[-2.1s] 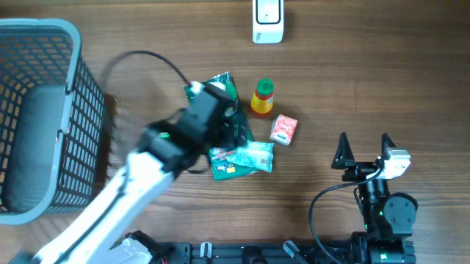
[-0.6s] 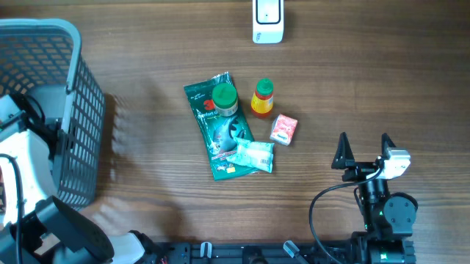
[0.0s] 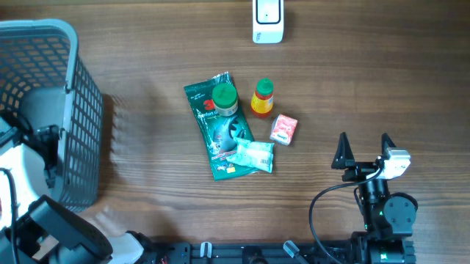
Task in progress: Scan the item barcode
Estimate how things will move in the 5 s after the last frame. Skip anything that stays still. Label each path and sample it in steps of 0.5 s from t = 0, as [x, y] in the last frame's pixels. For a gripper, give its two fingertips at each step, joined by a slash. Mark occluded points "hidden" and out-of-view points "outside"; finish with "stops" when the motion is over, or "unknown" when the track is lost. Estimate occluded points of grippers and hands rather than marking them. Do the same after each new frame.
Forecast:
red stick sachet: hidden [60, 141] [68, 147] [72, 144] [68, 126] [65, 108] [155, 97] [269, 95] [307, 117] [305, 136] [303, 138]
robot's left gripper: [62, 177]/[55, 141] [72, 185]/[54, 156] [64, 174]/[63, 173] [38, 160]/[38, 160] [10, 151]/[10, 150] [1, 111]/[1, 110] [134, 91]/[134, 91] [288, 90]/[289, 90] [315, 104]/[315, 104] [306, 119]/[319, 125] [290, 84]/[323, 100]

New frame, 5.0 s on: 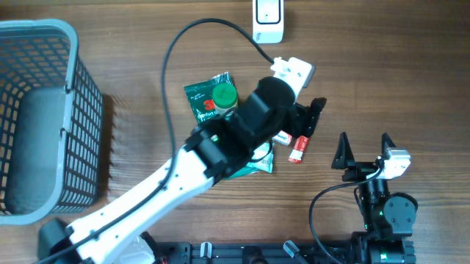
robot's left gripper: [290, 84]/[323, 100] [230, 73]/[279, 92] [96, 92]/[158, 88] [43, 144]/[103, 126] [72, 178]/[119, 156] [76, 179]/[123, 158] stops
robot's right gripper: [342, 134]/[381, 134] [342, 134]/[381, 134] [342, 134]/[381, 134] [342, 134]/[381, 134] [342, 134]/[381, 134] [342, 134]/[381, 134] [342, 134]/[381, 134] [342, 134]/[381, 134] [320, 145]/[350, 137] [318, 124]/[348, 129] [306, 128]/[326, 140]

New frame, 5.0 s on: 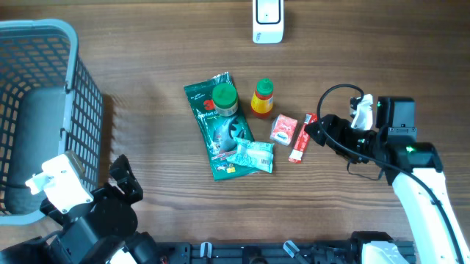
small red and white packet: [283, 130] [283, 130] [283, 130] [283, 130] [283, 131] [283, 131] [281, 130] [284, 125] [294, 132] [298, 151] [292, 168]
robot's right gripper: [306, 128]/[326, 140] [326, 105]/[356, 121] [304, 120]/[334, 134] [293, 115]/[318, 126] [272, 114]/[301, 119] [284, 113]/[305, 101] [284, 124]/[290, 120] [290, 115]/[291, 115] [308, 123]/[309, 123] [310, 145]/[311, 145] [300, 175]/[301, 176]

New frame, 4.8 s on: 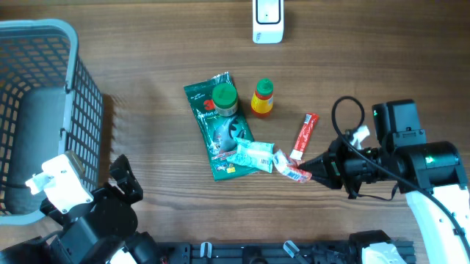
small red and white packet: [292, 167] [292, 169] [301, 151] [312, 107] [299, 10] [271, 5] [264, 7] hidden [469, 117] stops
robot's right gripper: [301, 168]/[301, 169] [300, 175]/[300, 176] [309, 162]/[310, 163] [333, 102]/[334, 103] [309, 10]/[310, 10] outside outside outside outside [455, 54]/[467, 89] [293, 109]/[313, 119]

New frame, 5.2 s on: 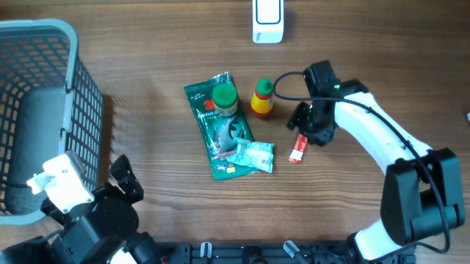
red stick sachet: [303, 138] [302, 137] [301, 137] [303, 141] [311, 144] [304, 137] [278, 132] [266, 131] [266, 127] [266, 122] [265, 121]
robot's right gripper: [291, 128]/[308, 139] [294, 137]/[310, 146] [291, 141]/[305, 149] [299, 151]/[299, 152] [306, 145]/[307, 146] [311, 150]/[311, 150] [276, 143]/[276, 143] [275, 145]/[275, 144] [275, 139]/[275, 138] stops

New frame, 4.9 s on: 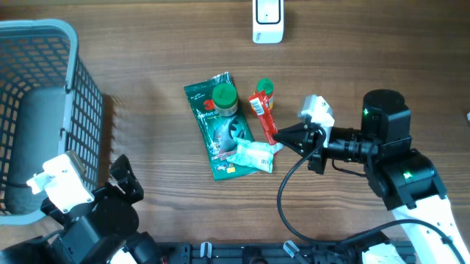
red stick sachet: [265, 122] [264, 117] [271, 88] [287, 42] [301, 3] hidden hidden hidden [357, 10] [457, 51] [457, 86]
robot's right gripper: [274, 135]/[274, 135] [273, 129]/[273, 129] [280, 101]/[281, 101] [309, 51]/[309, 50] [306, 10]/[306, 9] outside outside [293, 11]/[293, 11] outside [465, 78]/[468, 79] [456, 37]/outside

